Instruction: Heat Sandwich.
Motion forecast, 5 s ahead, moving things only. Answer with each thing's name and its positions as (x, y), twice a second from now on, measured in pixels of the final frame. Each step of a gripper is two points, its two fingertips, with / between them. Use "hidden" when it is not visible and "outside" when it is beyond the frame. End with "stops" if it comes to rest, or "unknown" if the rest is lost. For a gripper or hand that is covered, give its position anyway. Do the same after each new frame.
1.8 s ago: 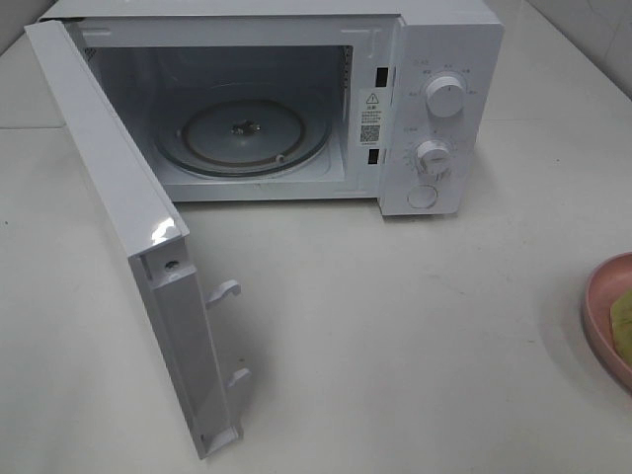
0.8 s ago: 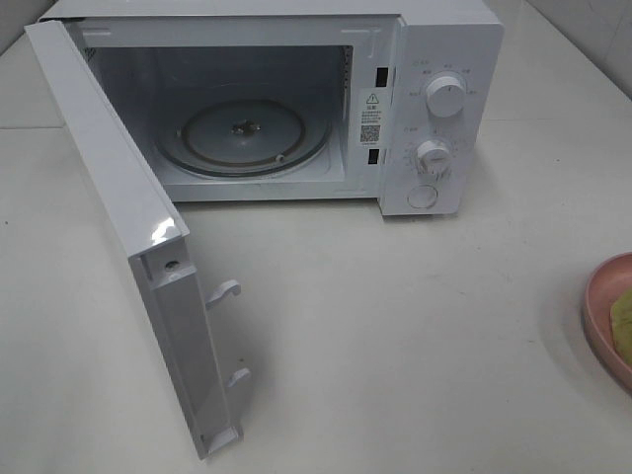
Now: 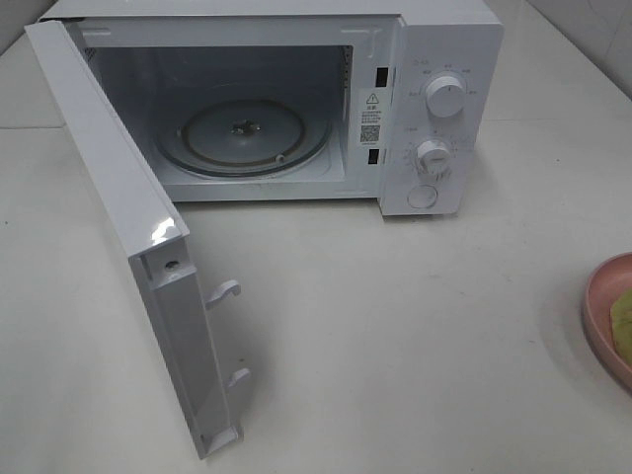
white microwave door: (132, 226) (132, 226) (132, 226) (132, 226) (132, 226) (132, 226) (154, 212) (189, 188) (225, 165) (226, 138) (226, 127)
black robot gripper: outside outside outside outside outside outside outside outside (192, 199)/(186, 142) (297, 175)/(276, 126) (368, 153)/(338, 112)

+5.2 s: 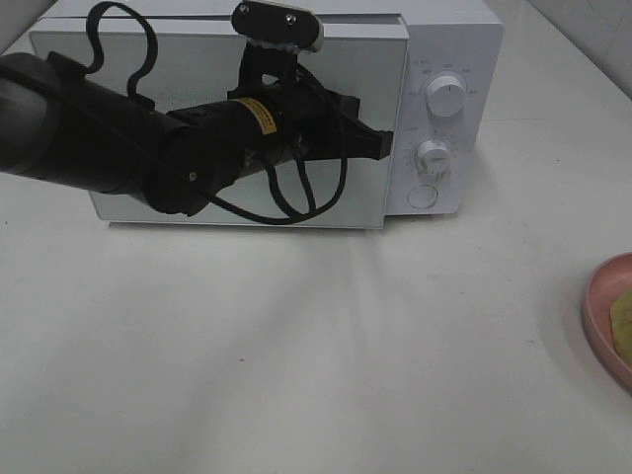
black robot gripper: (390, 144)/(357, 107) (422, 142)/(387, 108) (422, 138)/(388, 107) (420, 136)/(386, 106) (402, 139)/(369, 110) (358, 177)/(329, 143) (301, 237)/(282, 204) (196, 263)/(184, 223) (85, 247)/(73, 192) outside outside

